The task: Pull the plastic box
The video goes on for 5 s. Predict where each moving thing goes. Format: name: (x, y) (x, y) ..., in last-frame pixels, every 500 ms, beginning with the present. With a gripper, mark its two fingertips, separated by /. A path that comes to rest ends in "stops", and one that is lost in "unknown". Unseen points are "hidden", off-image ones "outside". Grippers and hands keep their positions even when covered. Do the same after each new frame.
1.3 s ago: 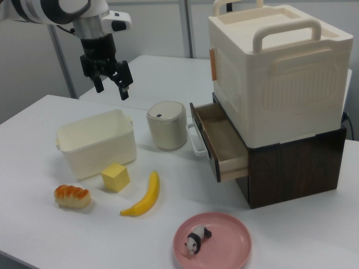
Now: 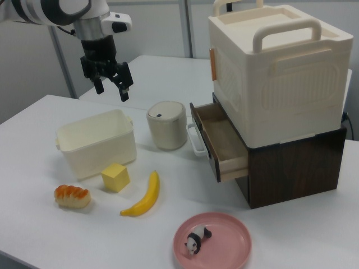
gripper: (125, 100)/(103, 94) (126, 99)/(104, 93) (127, 100)/(105, 93) (122, 98)/(95, 97) (112, 93)/(83, 102) (111, 100)/(85, 109) (109, 115)/(83, 124) (106, 124)/(81, 133) (108, 130)/(83, 138) (115, 130)/(91, 140) (116, 136)/(92, 146)

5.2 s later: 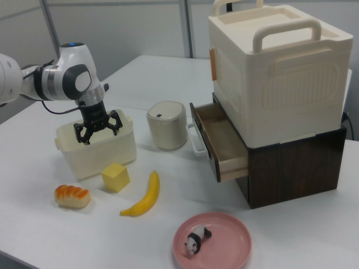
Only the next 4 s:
cream plastic box: (96, 144) (98, 147) (100, 151) stops
gripper: (117, 140)/(93, 150) (120, 141)/(96, 152) (123, 145)/(99, 157) (125, 145)/(100, 157) (124, 131)/(98, 139) (117, 110)/(91, 112) (117, 113)/(94, 109) (115, 115)/(96, 109) (122, 111)/(102, 104)

